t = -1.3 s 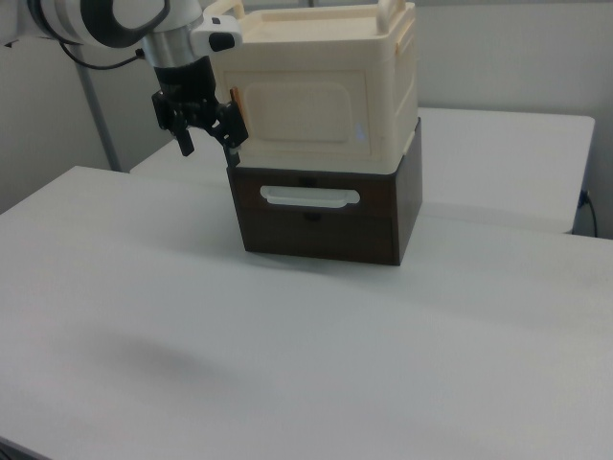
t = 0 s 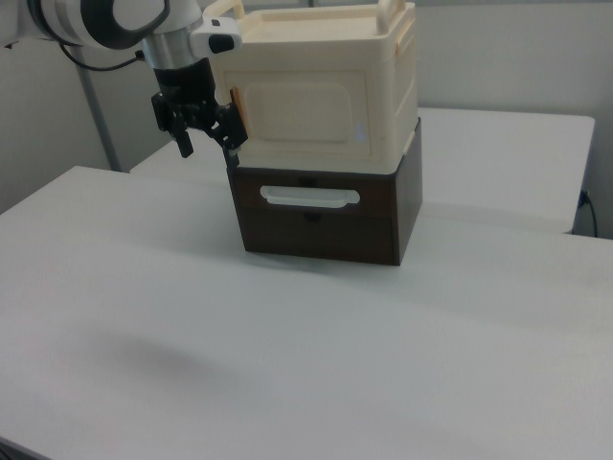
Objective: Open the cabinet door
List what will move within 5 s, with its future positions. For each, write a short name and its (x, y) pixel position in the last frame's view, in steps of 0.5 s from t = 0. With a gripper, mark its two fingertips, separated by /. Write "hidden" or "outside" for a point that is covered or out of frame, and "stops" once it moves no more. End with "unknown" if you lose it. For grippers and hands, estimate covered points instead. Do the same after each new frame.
cream cabinet door with orange handle: (301, 112) (301, 112) (301, 112) (301, 112) (301, 112) (301, 112) (300, 111) (299, 112) (297, 119) (295, 125) (298, 132)
gripper: (233, 167)/(191, 156) (238, 162)/(196, 153) (249, 133)/(209, 127) (252, 103)/(226, 101) (239, 98)/(216, 96) (241, 100)/(222, 99) (239, 99)/(232, 98) (240, 99)/(232, 98) (233, 107)/(226, 106) (226, 123)/(219, 122) (270, 156)/(235, 149)

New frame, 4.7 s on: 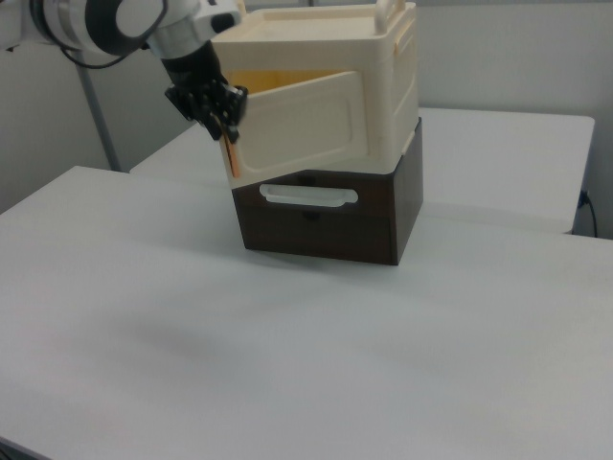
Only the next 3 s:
cream cabinet door with orange handle: (294, 128) (302, 136) (311, 143) (315, 146) stops
gripper: (236, 141)/(221, 139) (297, 160)/(252, 149) (347, 161)/(301, 144) (313, 124)/(266, 113) (224, 127)/(176, 117) (195, 152)/(151, 141) (214, 163)/(172, 154)

